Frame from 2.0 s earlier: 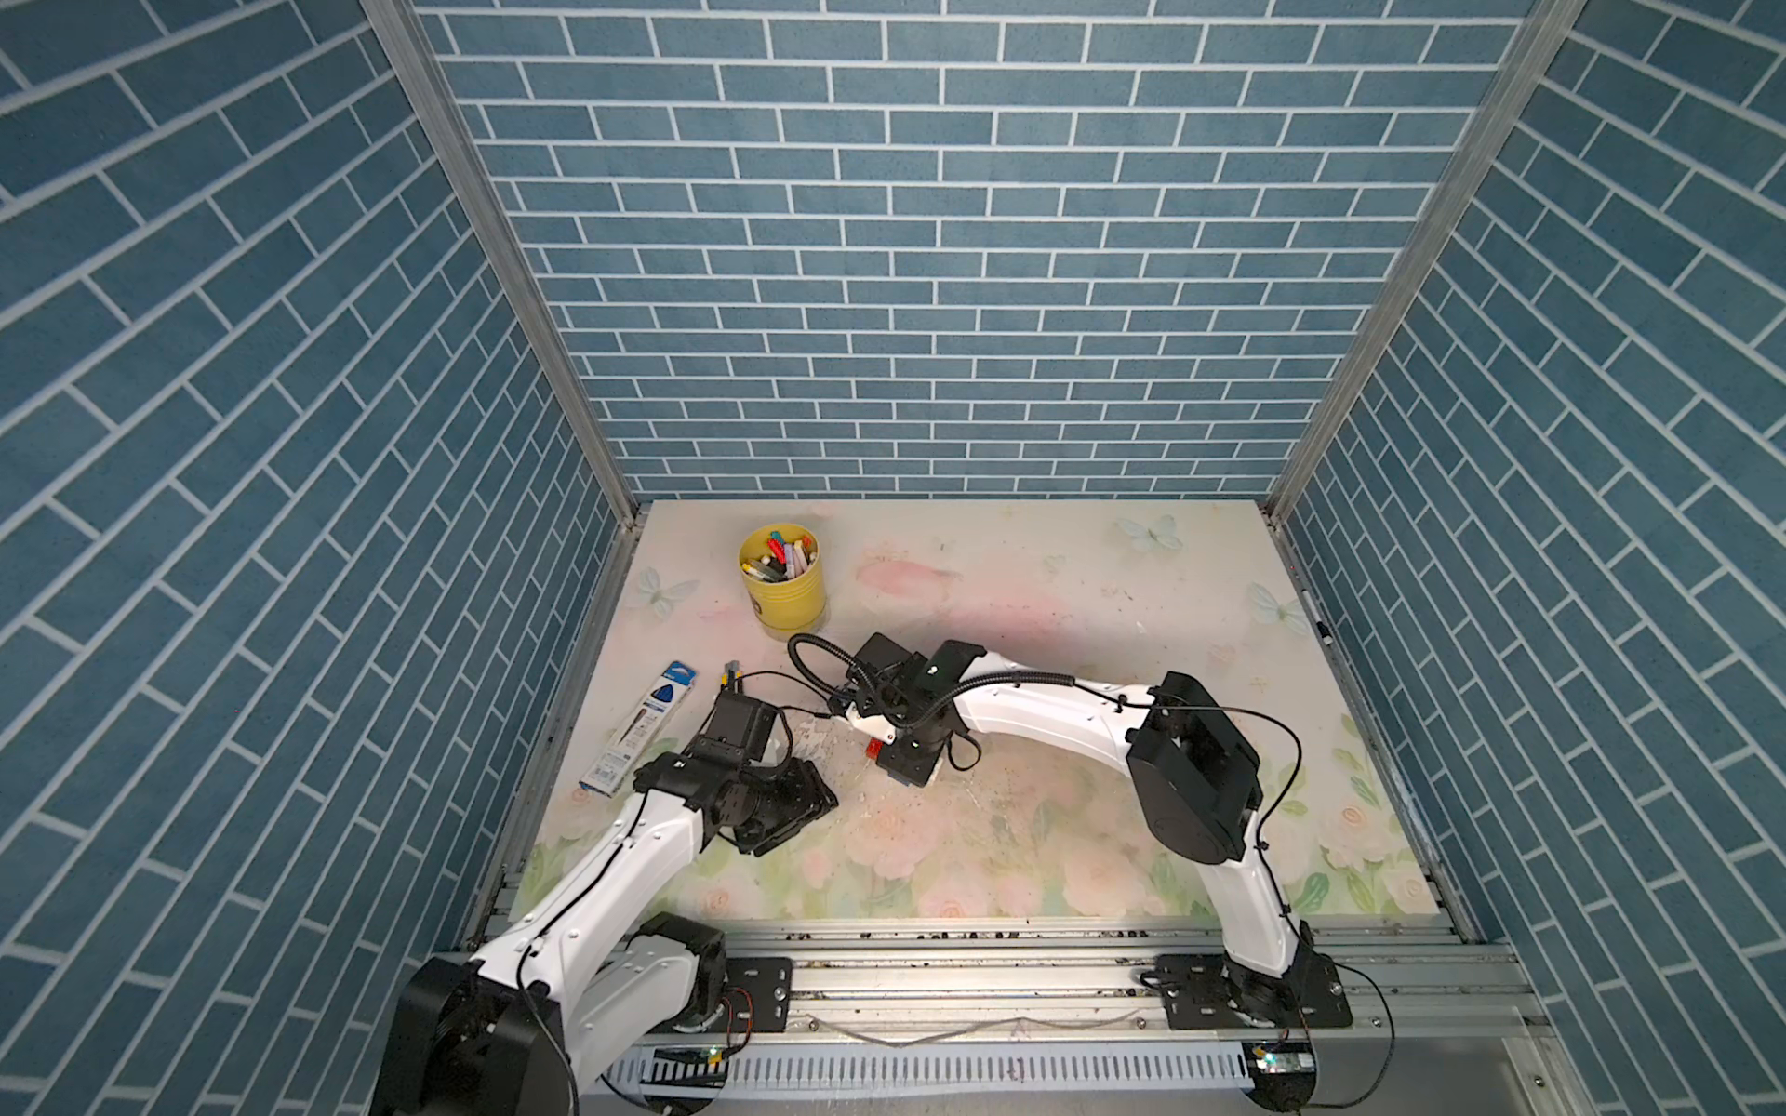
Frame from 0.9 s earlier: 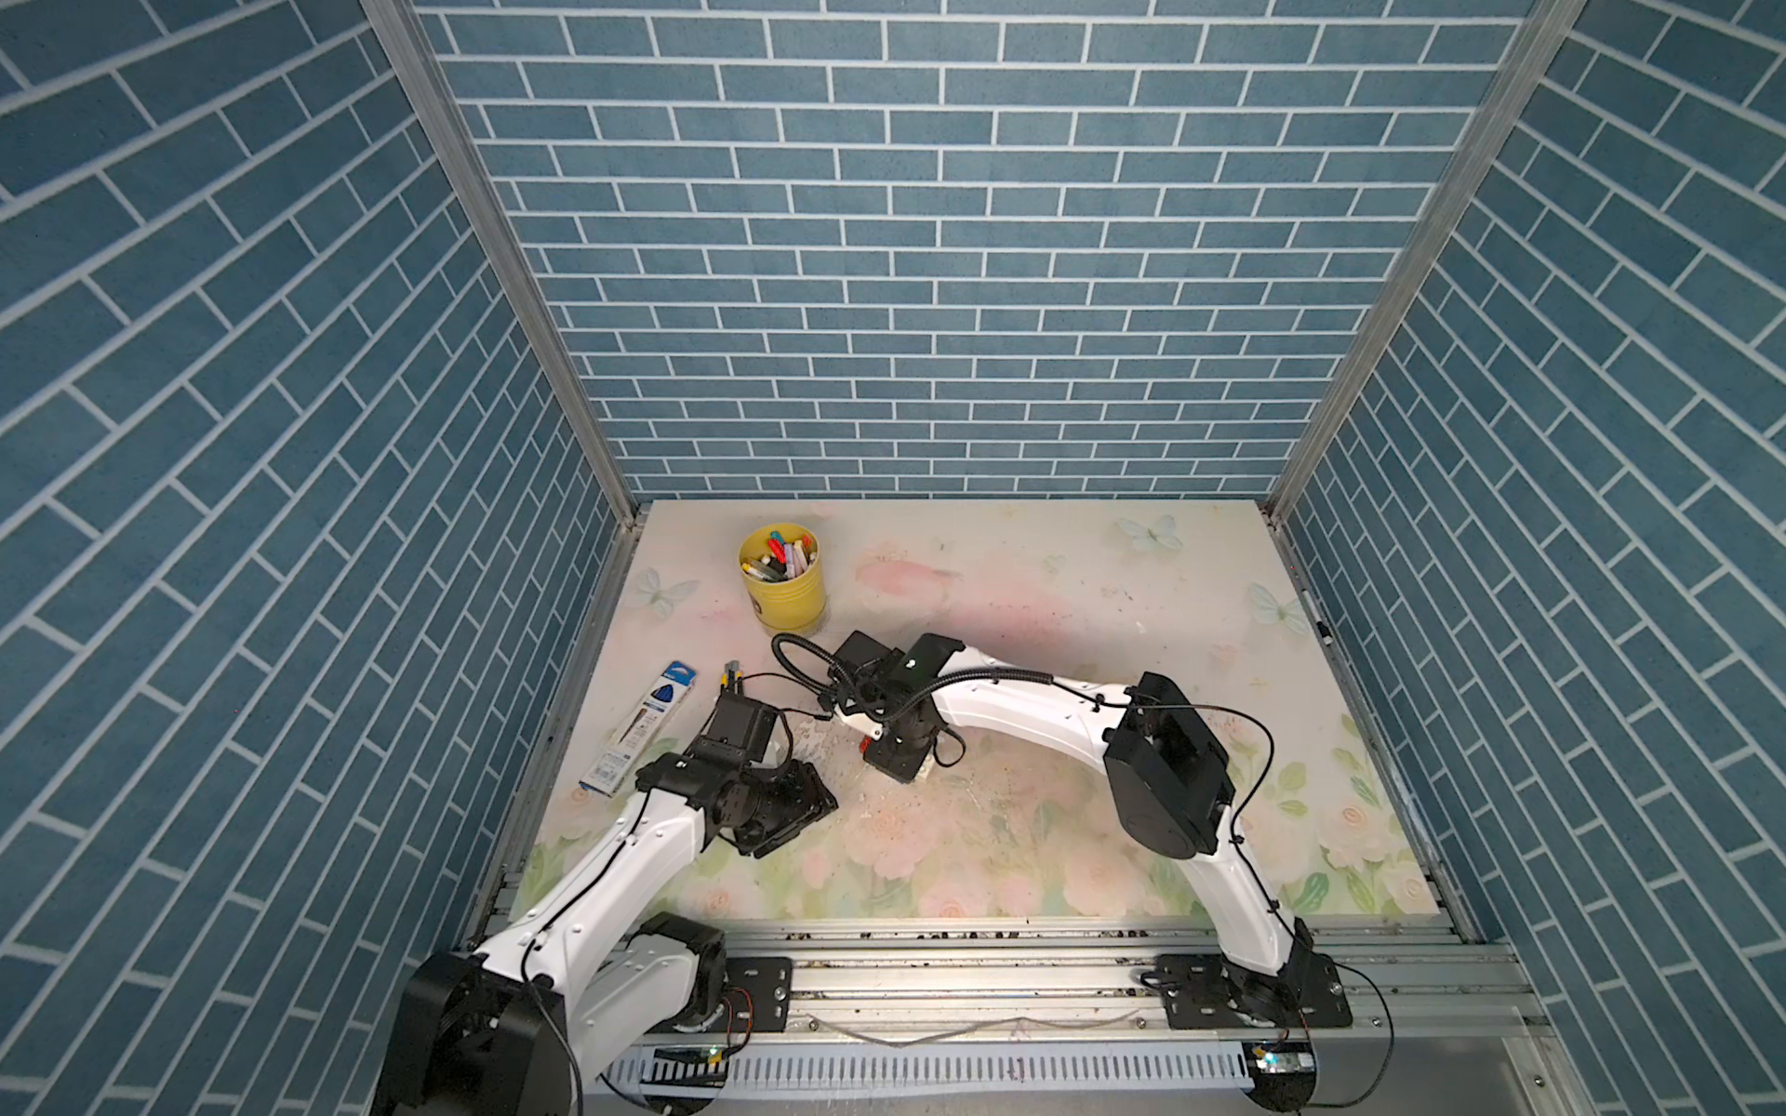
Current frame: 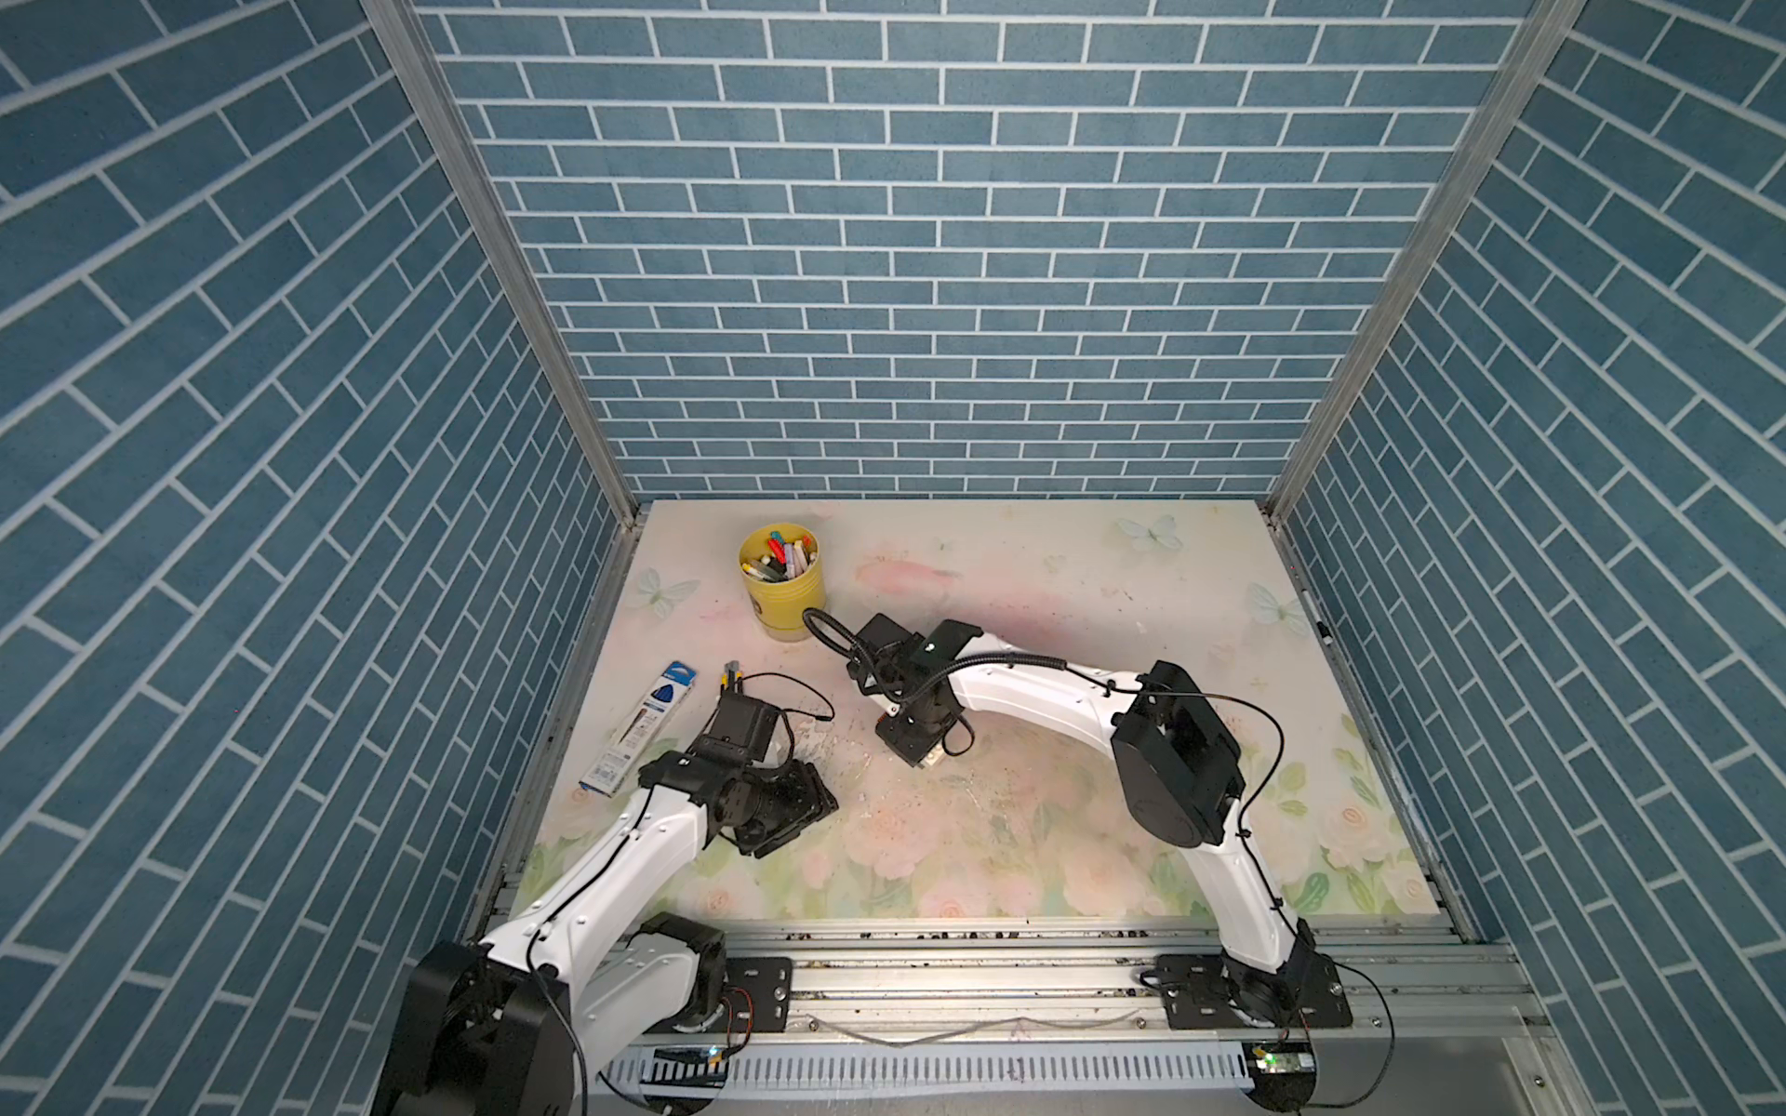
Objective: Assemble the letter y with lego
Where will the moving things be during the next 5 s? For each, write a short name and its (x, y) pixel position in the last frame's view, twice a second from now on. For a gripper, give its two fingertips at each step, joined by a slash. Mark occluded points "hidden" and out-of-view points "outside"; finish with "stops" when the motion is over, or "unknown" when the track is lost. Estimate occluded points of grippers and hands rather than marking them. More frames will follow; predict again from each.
red, green and white lego assembly: (918, 745) (941, 737) (1018, 737) (1061, 739) stops
small red and blue lego stack: hidden hidden hidden (1013, 695) (1013, 695) (1013, 695) (1013, 695) hidden hidden (952, 734) (952, 734)
robot's left gripper: (800, 829)/(836, 805) (800, 825)/(837, 802) (817, 804)/(854, 784) (853, 781)/(892, 767) (856, 783)/(895, 769) (862, 775)/(901, 762) (860, 774)/(899, 762) (851, 783)/(891, 771) (841, 787)/(881, 774) (844, 786)/(885, 772) (876, 765)/(915, 752)
robot's right gripper: (907, 752)/(921, 737) (924, 739)/(940, 725) (1007, 736)/(1026, 725) (1048, 746)/(1068, 738) (1045, 741)/(1080, 731) (1011, 690)/(1047, 680) (1002, 702)/(1022, 696) (963, 729)/(980, 718) (944, 747)/(957, 732) (945, 749)/(966, 723) (986, 725)/(1014, 702)

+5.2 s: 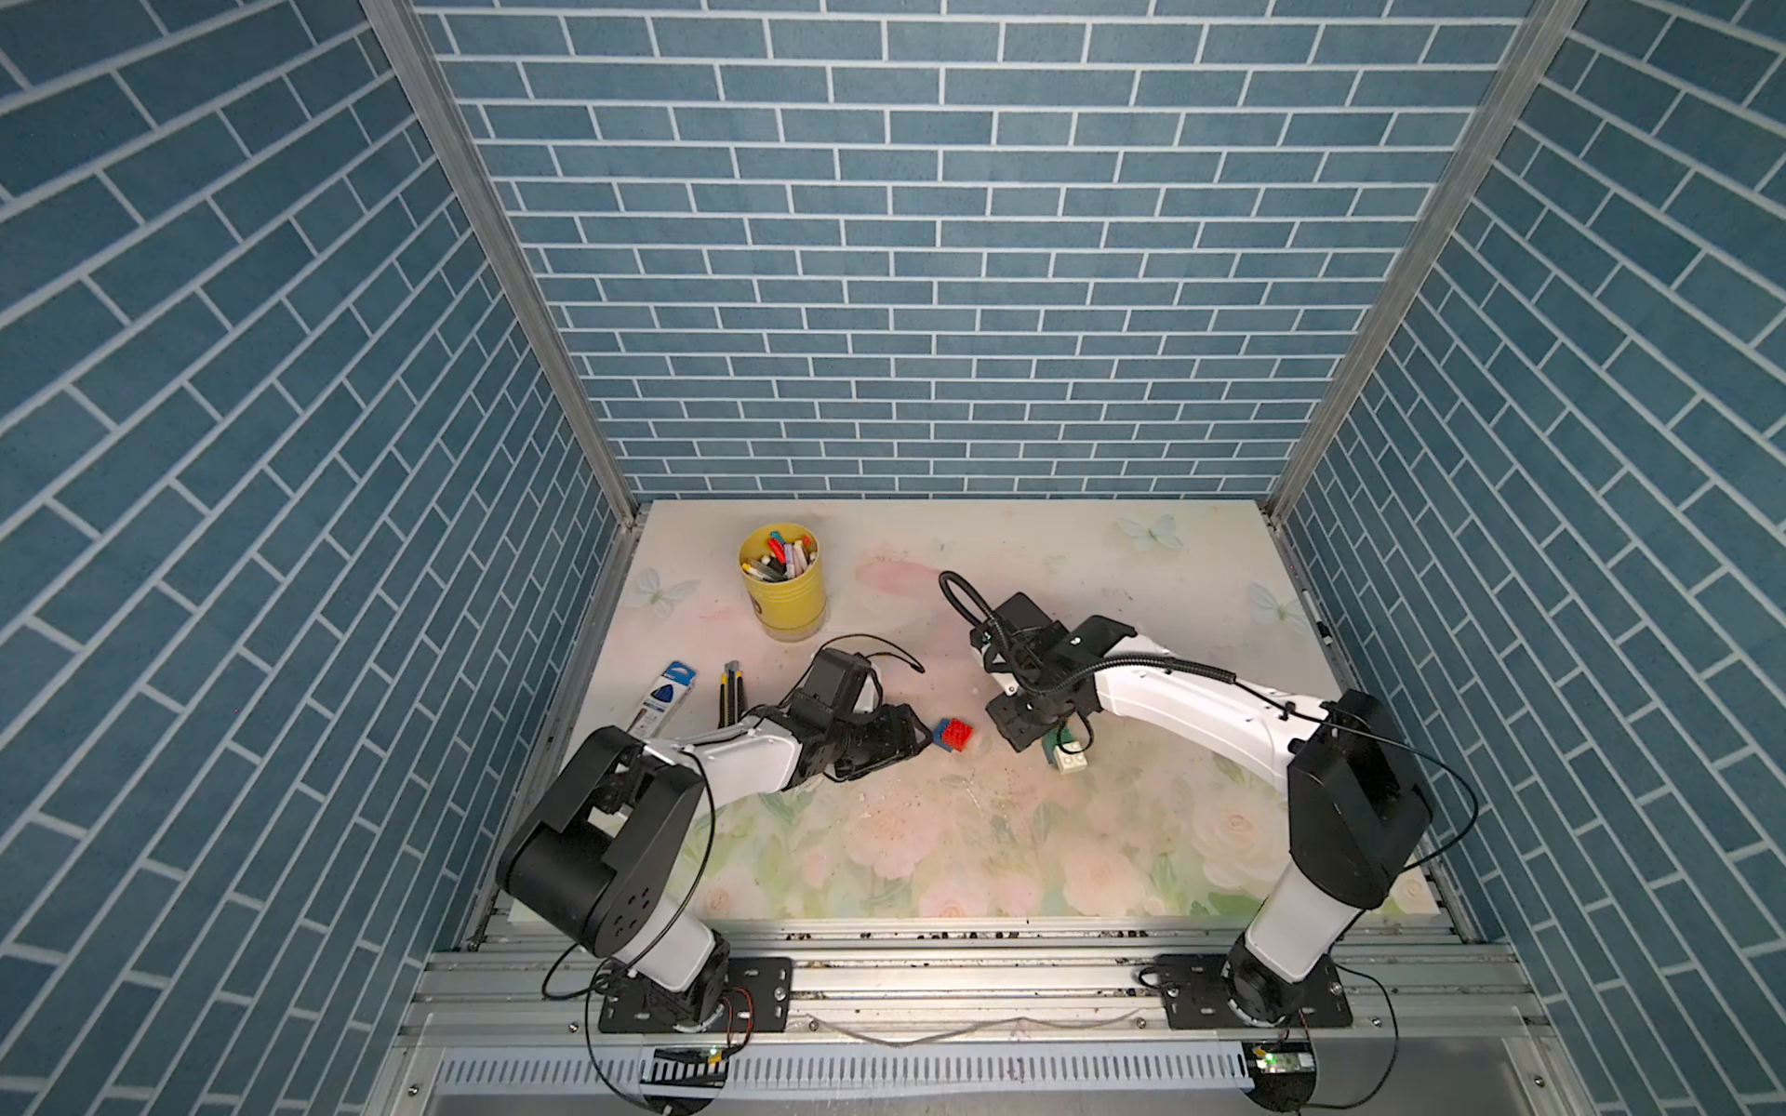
red, green and white lego assembly: (1061, 737) (1061, 737) (1061, 737) (1061, 737) (1061, 737) (1058, 739) (1036, 737) (1003, 726) (984, 720) stops
robot's right gripper: (1001, 732)/(1030, 710) (1004, 731)/(1034, 712) (1014, 730)/(1043, 713) (1020, 722)/(1050, 706) (1042, 726)/(1078, 715) (1046, 746)/(1065, 740) (1023, 747)/(1040, 737) (985, 734)/(999, 721) (976, 734)/(990, 720) stops

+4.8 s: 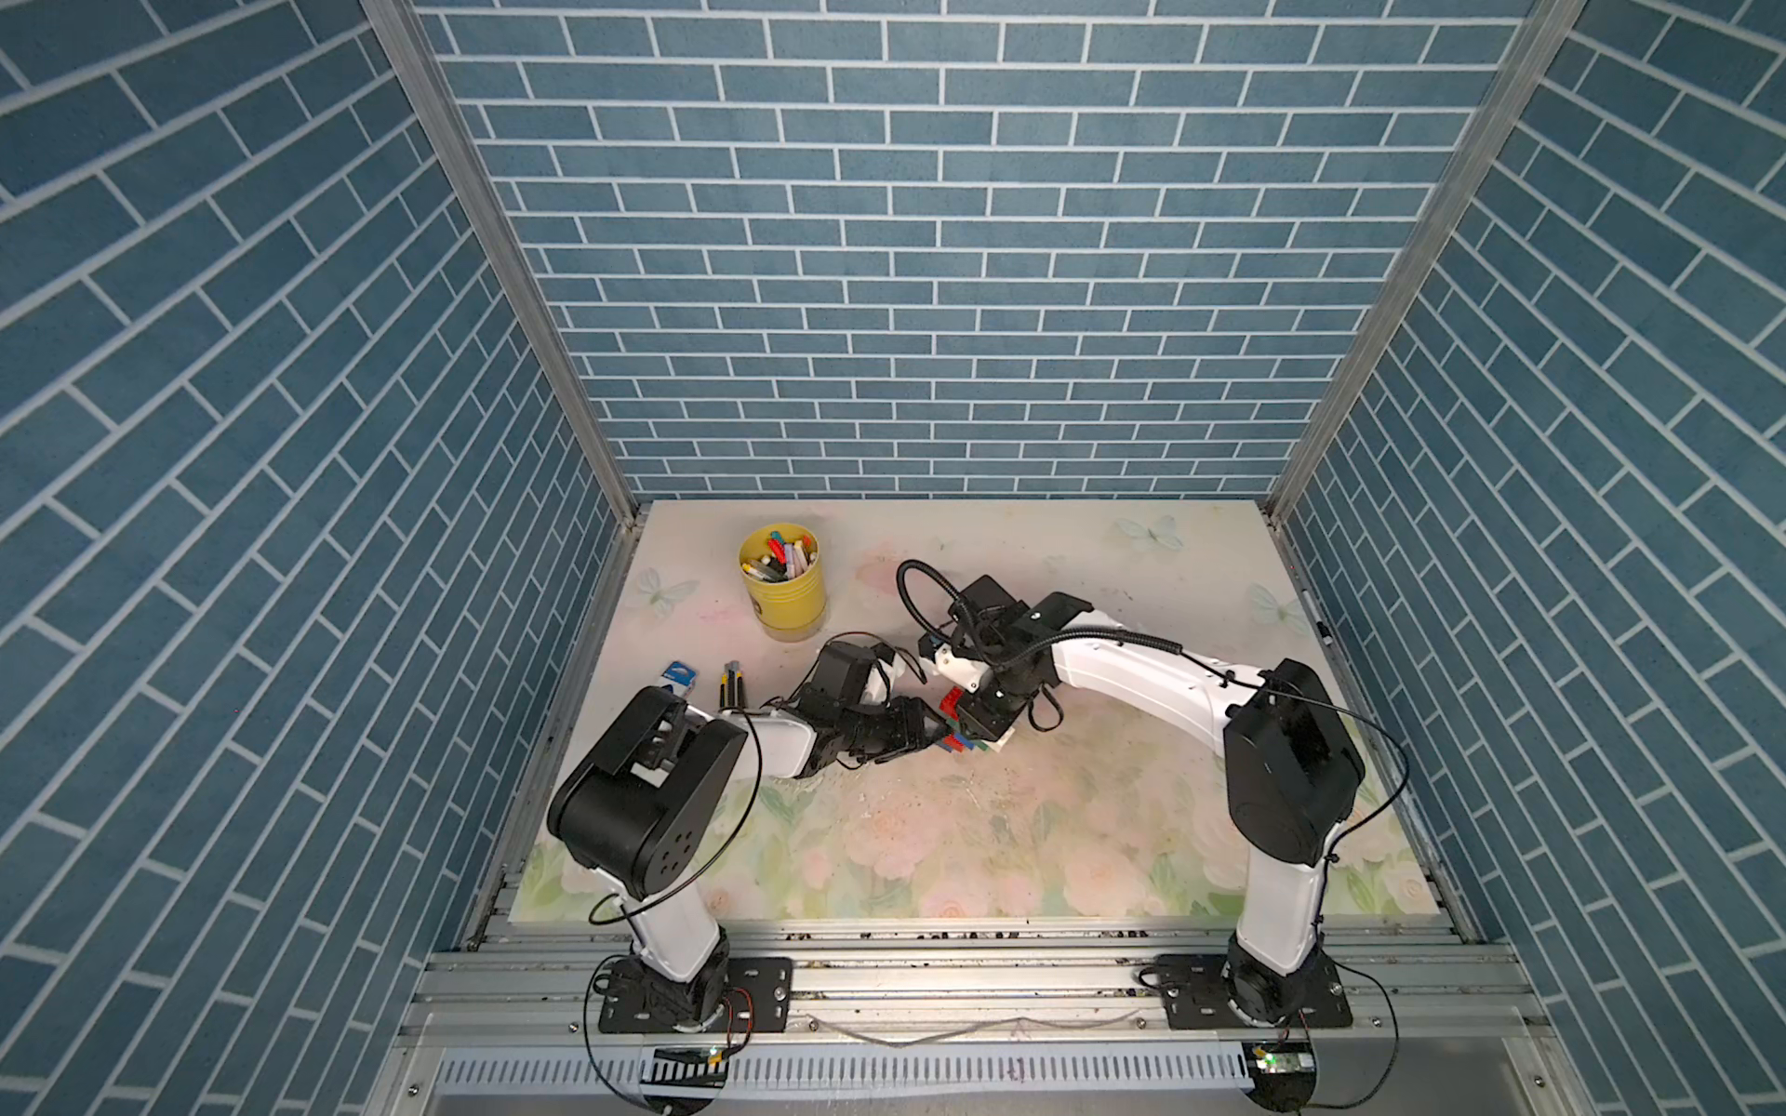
robot's left gripper: (920, 746)/(946, 737) (920, 746)/(946, 737) (920, 746)/(945, 737) (920, 746)/(945, 737) (922, 746)/(947, 738) (922, 745)/(945, 737) (919, 743)/(944, 734) (908, 743)/(935, 733) (900, 748)/(930, 737) (894, 753)/(923, 742) (880, 758)/(909, 745)

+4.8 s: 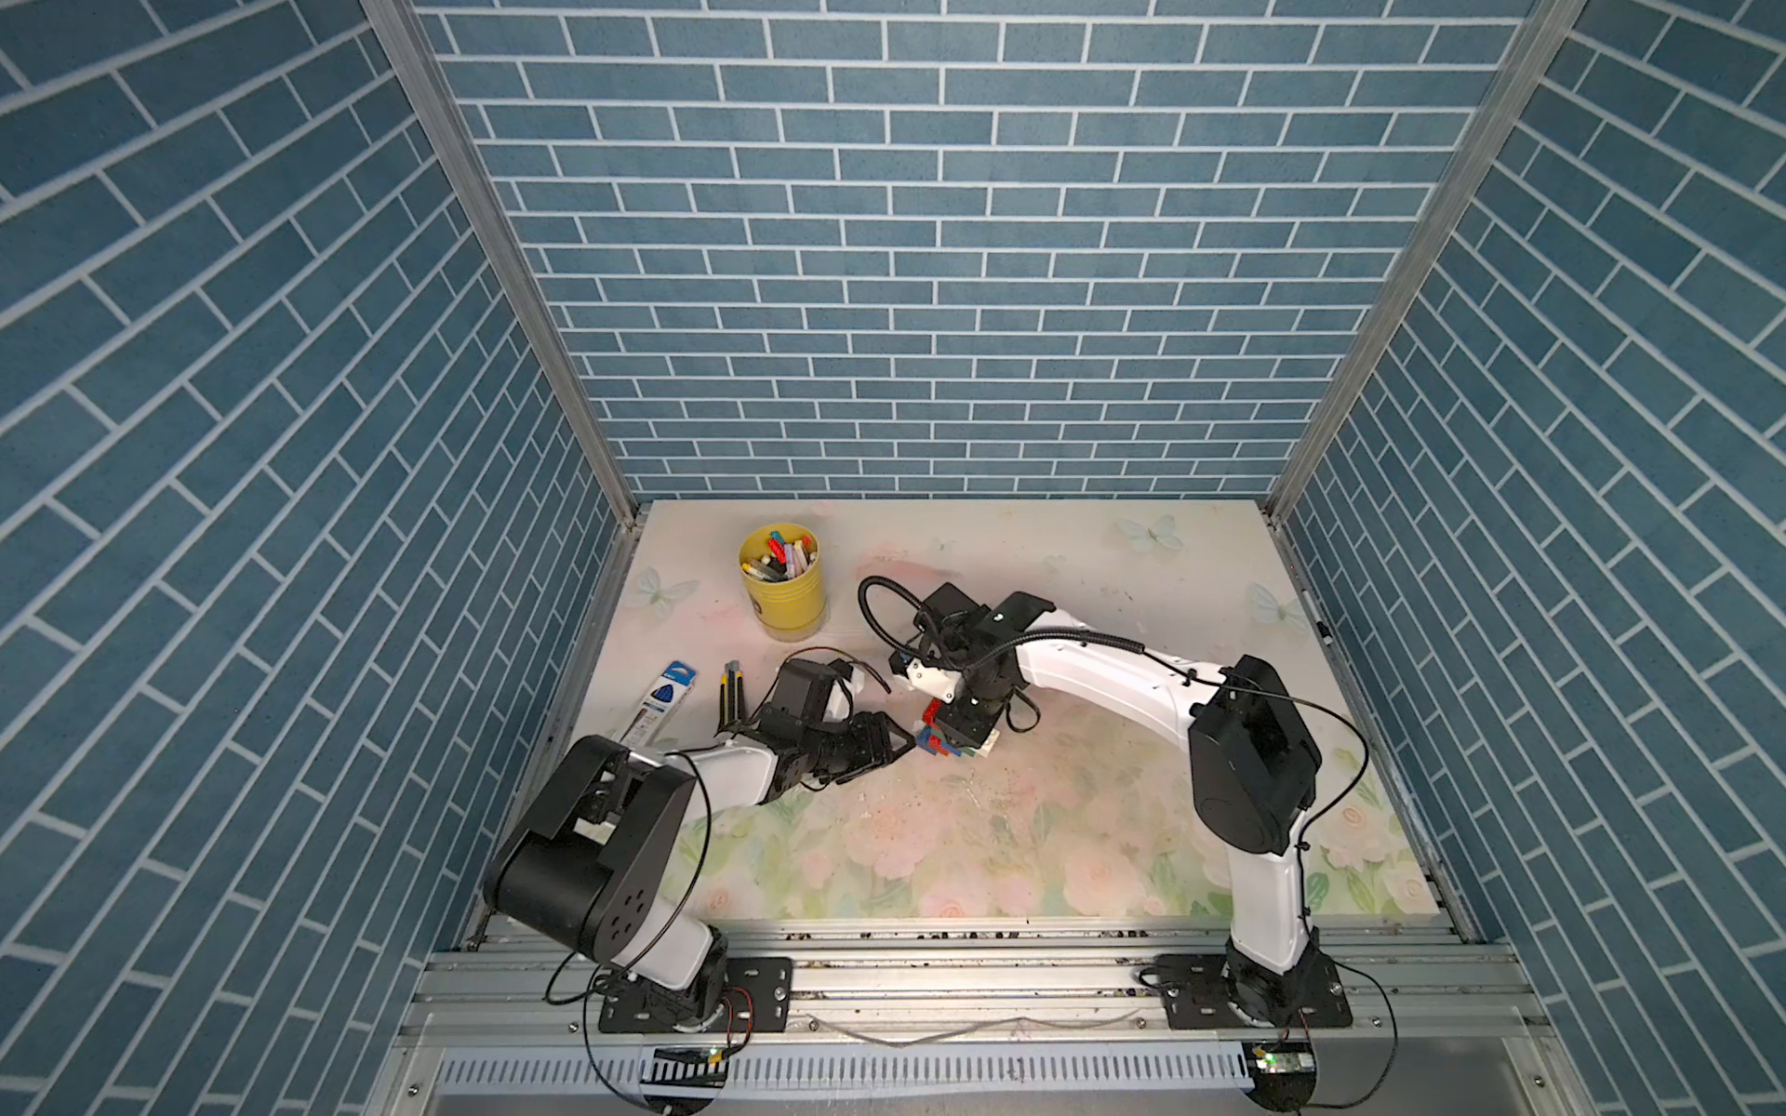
robot's left gripper: (883, 756)/(912, 744) (875, 760)/(905, 747) (860, 769)/(893, 754) (855, 771)/(887, 755) (850, 774)/(882, 757) (850, 773)/(882, 756) (849, 773)/(882, 757) (836, 783)/(870, 766) (833, 785)/(867, 768) (828, 785)/(865, 766) (779, 688)/(844, 667)
robot's right gripper: (954, 741)/(964, 724) (954, 739)/(965, 723) (969, 717)/(982, 707) (956, 729)/(965, 724) (956, 741)/(964, 739) (953, 735)/(965, 733) (968, 724)/(984, 722) (1014, 762)/(1025, 760) (984, 737)/(994, 735) (975, 716)/(993, 713) (1049, 666)/(1109, 665)

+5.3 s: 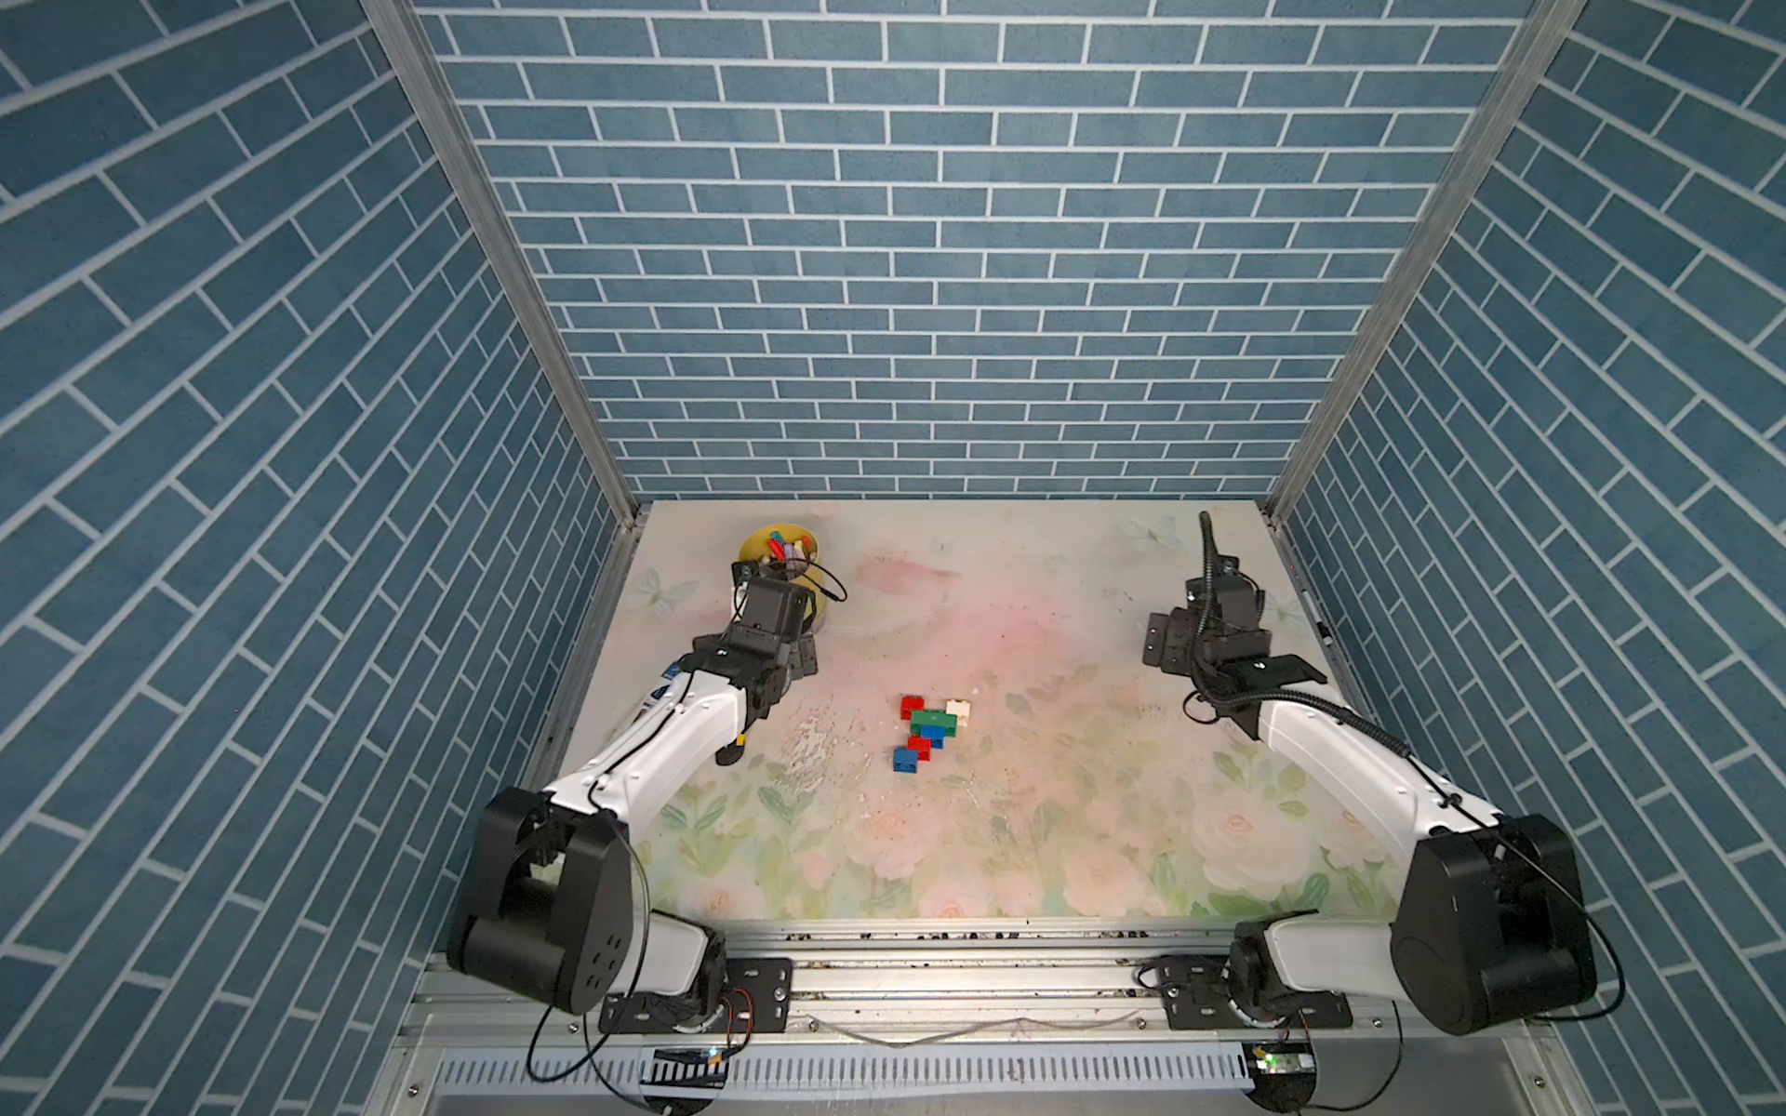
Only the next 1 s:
robot's left gripper: (716, 651)/(787, 640) (670, 674)/(734, 665) (679, 657)/(748, 650)
robot's right gripper: (1159, 630)/(1232, 642) (1210, 678)/(1282, 694) (1204, 664)/(1273, 680)

